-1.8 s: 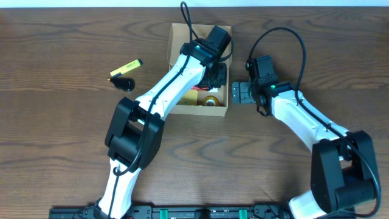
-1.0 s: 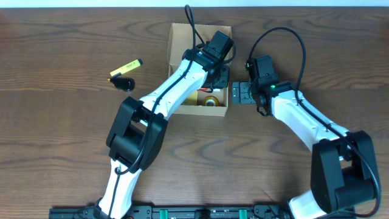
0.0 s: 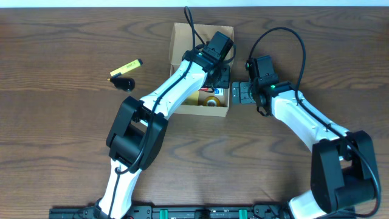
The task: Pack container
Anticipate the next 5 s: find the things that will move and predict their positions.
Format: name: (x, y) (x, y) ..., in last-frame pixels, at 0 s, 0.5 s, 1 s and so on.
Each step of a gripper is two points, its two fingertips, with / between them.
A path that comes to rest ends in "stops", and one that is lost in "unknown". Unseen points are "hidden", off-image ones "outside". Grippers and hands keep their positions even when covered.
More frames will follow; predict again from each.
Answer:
black teardrop-shaped tape dispenser: (123, 84) hidden hidden hidden (123, 84) (123, 84) (123, 84) (123, 84) (124, 85) (125, 92) (125, 99)
left gripper: (210, 85)/(226, 85) (187, 82)/(202, 83) (163, 79)/(179, 81) (141, 80)/(156, 79) (124, 89)/(139, 80) (119, 97)/(135, 83) (118, 94)/(131, 77) (120, 93)/(129, 76) (121, 93)/(128, 78) (123, 98)/(128, 85) (129, 97)/(133, 85)

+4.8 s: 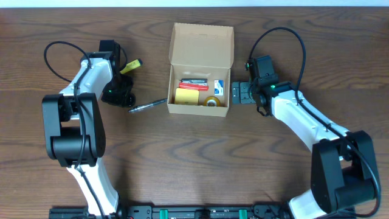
black teardrop-shaped tape dispenser: (125, 99) hidden hidden hidden hidden hidden hidden hidden (188, 100) stops
left gripper: (123, 105)/(128, 92) (136, 86)/(141, 74) (149, 68)/(154, 56) (162, 50)/(167, 38) (191, 78)/(187, 67) (188, 91)/(188, 80) (188, 102)/(188, 92) (188, 103)/(188, 92) (188, 104)/(188, 92) (187, 87)/(186, 75) (155, 71)/(152, 59)

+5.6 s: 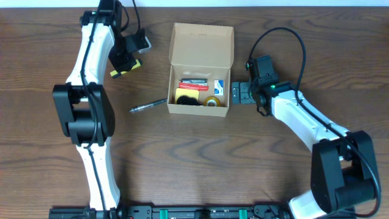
yellow highlighter: (126, 68) (126, 68) (126, 68) (126, 68) (125, 67) (125, 66) (165, 62) (192, 70) (196, 75) (193, 75) (191, 75)
left gripper: (127, 72)/(121, 61) (128, 74)/(122, 63) (127, 73)/(123, 64) (127, 72)/(123, 65) (126, 71)/(122, 64) (125, 70)/(122, 63) (159, 67)/(157, 59) (185, 74)/(185, 66) (190, 79)/(190, 71) (188, 79)/(188, 71) (182, 76)/(181, 67)

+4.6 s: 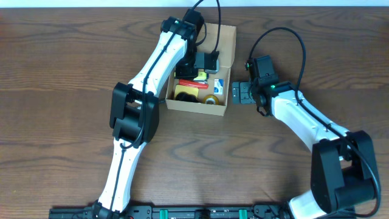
black teardrop-shaped tape dispenser: (187, 98) (186, 96) (185, 95) (185, 94) (185, 94) (185, 94) (182, 92) stops
left gripper: (187, 78)/(188, 71) (180, 75)/(179, 66) (173, 72)/(171, 62) (165, 70)/(160, 59) (154, 87)/(148, 78) (150, 113)/(144, 103) (149, 116)/(141, 107) (151, 116)/(142, 108) (153, 116)/(143, 109) (152, 121)/(141, 114) (150, 122)/(139, 117)

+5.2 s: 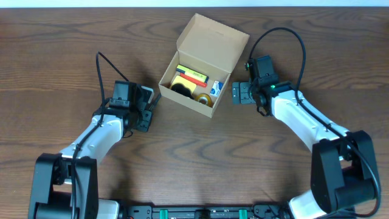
dark pen: (150, 109) (150, 109) hidden hidden hidden hidden (196, 68) (197, 69) (199, 71) stops
left gripper: (150, 120)/(138, 117) (150, 119)/(139, 116) (147, 117)/(143, 116) (147, 109)/(142, 107) (155, 87)/(152, 83) (169, 70)/(169, 65) (176, 66)/(178, 62) (177, 67)/(179, 61) (177, 68)/(179, 60) (174, 69)/(176, 59) (163, 69)/(162, 59)

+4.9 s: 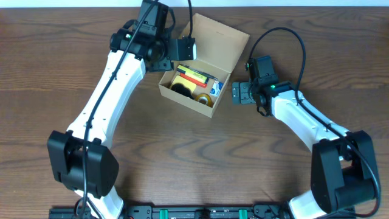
open cardboard box: (204, 65) (204, 65) (204, 65) (204, 65) (204, 65) (204, 65) (202, 63) (199, 64) (196, 64) (194, 65) (193, 65)
small white and blue box: (216, 89) (216, 89) (216, 89) (216, 89) (216, 89) (217, 88) (218, 84) (216, 82) (215, 80) (213, 82) (212, 83)
yellow highlighter: (192, 74) (192, 74) (192, 74) (192, 74) (192, 74) (193, 74) (193, 74) (191, 76) (188, 77) (185, 81) (184, 83)
dark pen: (200, 72) (200, 72) (200, 72) (200, 72) (200, 72) (201, 72) (200, 71) (197, 72) (193, 72) (190, 74) (189, 74)
left gripper: (162, 69)/(161, 58) (168, 68)/(163, 60) (173, 68)/(166, 61) (174, 69)/(165, 64) (174, 72)/(163, 68) (174, 72)/(167, 69) (171, 73)/(166, 72) (170, 76)/(165, 75) (169, 78)/(164, 78) (166, 67)/(157, 67) (129, 44)/(117, 44)

